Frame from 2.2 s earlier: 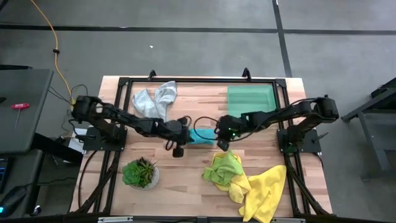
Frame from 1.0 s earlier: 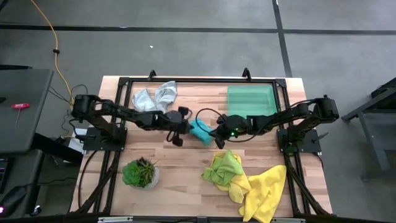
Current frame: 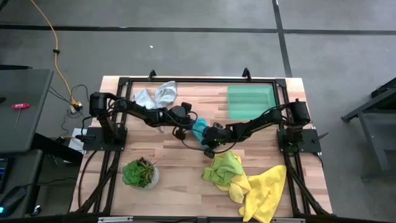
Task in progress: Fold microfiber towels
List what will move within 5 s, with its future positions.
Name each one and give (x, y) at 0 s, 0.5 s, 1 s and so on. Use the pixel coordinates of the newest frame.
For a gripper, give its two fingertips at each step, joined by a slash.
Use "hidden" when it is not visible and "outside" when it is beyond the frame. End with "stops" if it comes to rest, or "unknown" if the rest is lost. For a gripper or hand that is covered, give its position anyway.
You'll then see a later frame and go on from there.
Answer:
turquoise folded towel: (202, 133) (202, 134) (202, 134) (202, 134) (202, 134) (202, 134) (203, 134) (200, 136) (211, 115) (240, 101) (242, 95)
robot's left gripper: (195, 122)/(195, 122) (195, 111)/(195, 111) (194, 124)/(194, 124) (201, 118)/(201, 118) (190, 114)/(190, 114) (180, 116)/(180, 116) (180, 115)/(180, 115) (180, 115)/(180, 115) (180, 115)/(180, 115) (180, 110)/(180, 110) (180, 110)/(180, 110)
robot's right gripper: (204, 143)/(204, 143) (208, 136)/(208, 136) (219, 127)/(219, 127) (215, 128)/(216, 126) (207, 131)/(210, 127) (206, 134)/(212, 131) (207, 139)/(212, 136) (206, 138)/(206, 138) (211, 115)/(211, 115) (249, 100)/(249, 100) (245, 96)/(245, 96)

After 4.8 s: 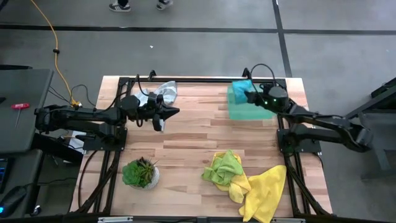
turquoise folded towel: (243, 92) (241, 100) (238, 100) (238, 91) (235, 90) (231, 88) (231, 92) (234, 96) (237, 98) (238, 101) (238, 102)
robot's right gripper: (245, 93)/(245, 93) (242, 100)/(242, 100) (238, 101)/(238, 101) (233, 92)/(233, 92) (241, 102)/(241, 102) (232, 93)/(232, 93) (231, 92)/(231, 92) (236, 94)/(236, 94) (241, 99)/(241, 99) (242, 103)/(242, 103) (240, 102)/(242, 104)

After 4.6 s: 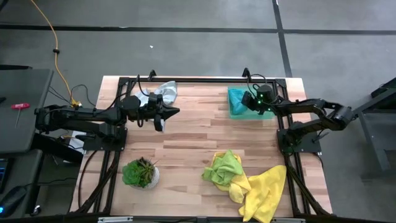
robot's left gripper: (180, 110)/(180, 110) (180, 110)/(180, 110) (180, 111)/(180, 111) (180, 110)/(180, 110) (180, 110)/(180, 110) (180, 110)/(180, 110) (181, 101)/(181, 101) (180, 102)/(180, 102) (164, 99)/(165, 101) (162, 125)/(162, 132) (165, 129)/(164, 135)
robot's right gripper: (242, 103)/(242, 103) (240, 101)/(243, 103) (247, 94)/(251, 96) (246, 96)/(246, 96) (243, 96)/(243, 96) (248, 91)/(248, 91) (231, 104)/(231, 104) (230, 107)/(230, 107) stops

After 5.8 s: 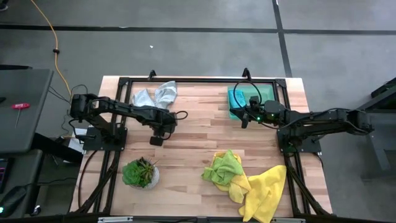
light grey towel: (155, 104) (155, 104) (155, 104) (156, 104) (163, 104) (181, 117) (184, 126) (181, 127) stops
robot's left gripper: (164, 130)/(163, 132) (162, 128)/(161, 132) (163, 127)/(162, 132) (162, 130)/(162, 130) (181, 109)/(181, 109) (180, 121)/(180, 121) (172, 140)/(172, 140) (159, 147)/(159, 147) (152, 135)/(152, 135) (153, 132)/(153, 132) (153, 132)/(153, 132)
robot's right gripper: (230, 110)/(230, 110) (230, 110)/(230, 110) (230, 110)/(230, 110) (230, 110)/(230, 110) (229, 109)/(229, 109) (229, 111)/(229, 111) (215, 116)/(218, 113) (207, 108)/(209, 104) (210, 110)/(210, 105) (210, 113)/(210, 109) (206, 114)/(207, 110)

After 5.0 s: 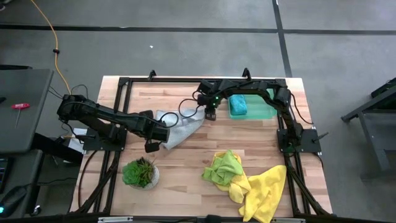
light grey towel: (180, 126) (180, 114) (180, 102) (179, 89) (179, 77) (180, 98) (179, 111) (178, 116) (178, 113) stops
robot's left gripper: (153, 132)/(153, 132) (152, 132)/(152, 132) (150, 107)/(150, 107) (138, 65)/(138, 65) (134, 60)/(134, 60) (141, 100)/(141, 100) (139, 136)/(139, 136) (138, 134)/(138, 134) (137, 115)/(137, 115) (138, 101)/(138, 101) (139, 97)/(139, 97)
robot's right gripper: (206, 114)/(207, 110) (207, 112)/(207, 111) (213, 108)/(213, 108) (216, 86)/(216, 86) (221, 78)/(221, 78) (222, 109)/(222, 109) (218, 129)/(218, 129) (215, 137)/(215, 137) (213, 110)/(213, 110) (215, 101)/(215, 101) (215, 98)/(215, 98)

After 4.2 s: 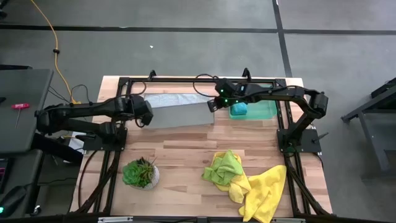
robot's left gripper: (138, 110)/(138, 110) (138, 99)/(138, 99) (139, 97)/(139, 97) (137, 95)/(138, 96) (138, 89)/(143, 91) (140, 94)/(144, 94) (145, 98)/(148, 97) (148, 95)/(151, 94) (150, 96)/(153, 95) (152, 98)/(154, 97) (152, 100)/(152, 100)
robot's right gripper: (214, 104)/(214, 104) (214, 102)/(214, 102) (215, 97)/(215, 97) (214, 94)/(215, 94) (210, 89)/(216, 87) (209, 92)/(215, 90) stops

